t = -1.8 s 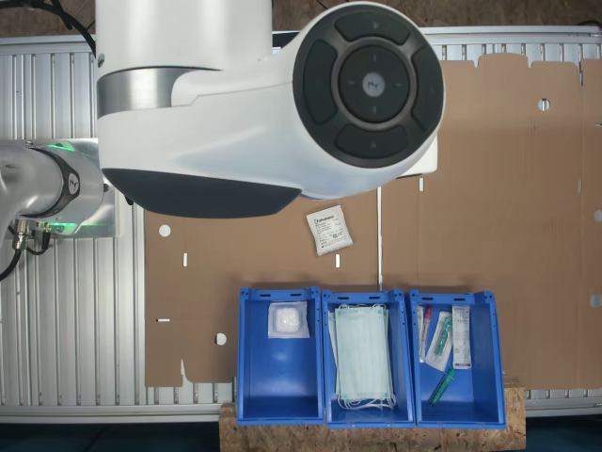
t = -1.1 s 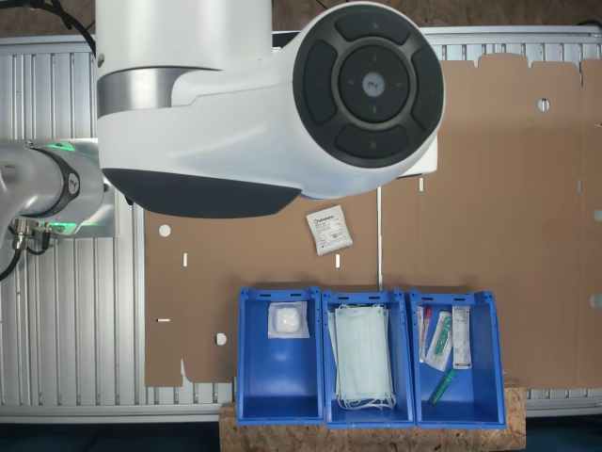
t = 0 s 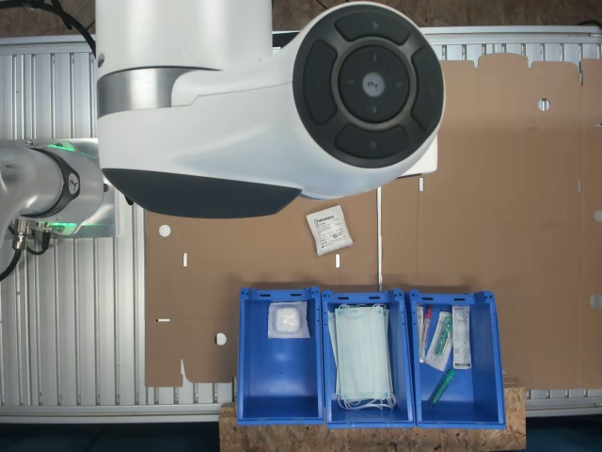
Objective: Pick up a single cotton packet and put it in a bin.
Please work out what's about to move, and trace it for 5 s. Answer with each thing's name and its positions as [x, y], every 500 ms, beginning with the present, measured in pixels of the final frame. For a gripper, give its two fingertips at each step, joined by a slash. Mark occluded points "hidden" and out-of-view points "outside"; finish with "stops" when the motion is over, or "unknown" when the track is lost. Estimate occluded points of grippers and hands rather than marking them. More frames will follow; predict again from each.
gripper: [335, 164]/[265, 170] [335, 164]/[265, 170] [335, 164]/[265, 170] [335, 164]/[265, 170] [335, 164]/[265, 170] [348, 171]/[277, 176] [371, 200]/[305, 201] [379, 210]/[319, 210] [372, 211]/[314, 211] [369, 211]/[313, 211] [352, 212]/[304, 212]

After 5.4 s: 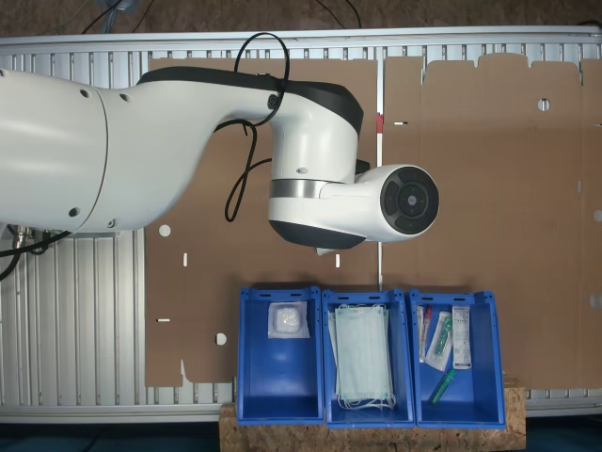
gripper: [352, 214]/[307, 214] [361, 216]/[317, 216] [356, 217]/[315, 218] [352, 218]/[312, 219] [346, 229]/[307, 229] [345, 239]/[306, 238] stops

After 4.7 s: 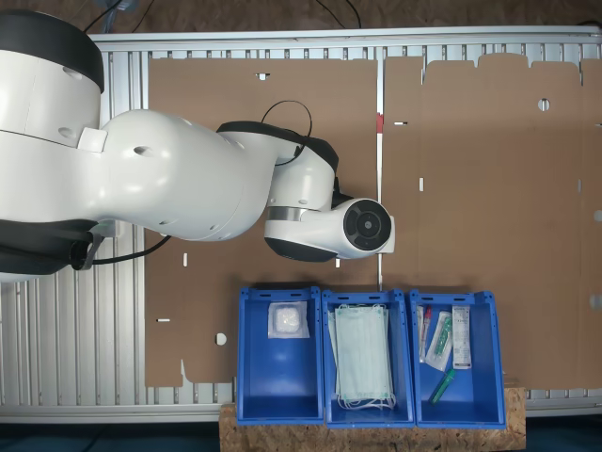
gripper: [346, 240]/[307, 239] [346, 240]/[307, 239] [338, 240]/[314, 239] [329, 240]/[324, 239] [329, 240]/[324, 239] [332, 239]/[326, 239] [342, 239]/[337, 239] [330, 254]/[324, 253] [313, 290]/[307, 290] [299, 323]/[293, 323] [293, 334]/[287, 334]

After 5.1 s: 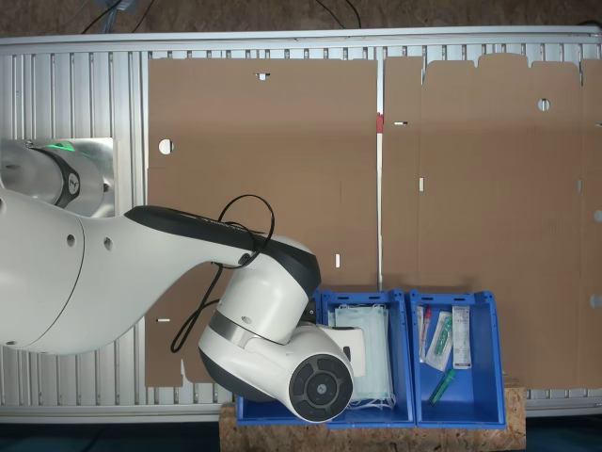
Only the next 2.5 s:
gripper: [293, 334]/[287, 335] [292, 336]/[286, 337] [292, 336]/[286, 337] [292, 336]/[286, 337] [308, 335]/[270, 339] [312, 334]/[266, 339]

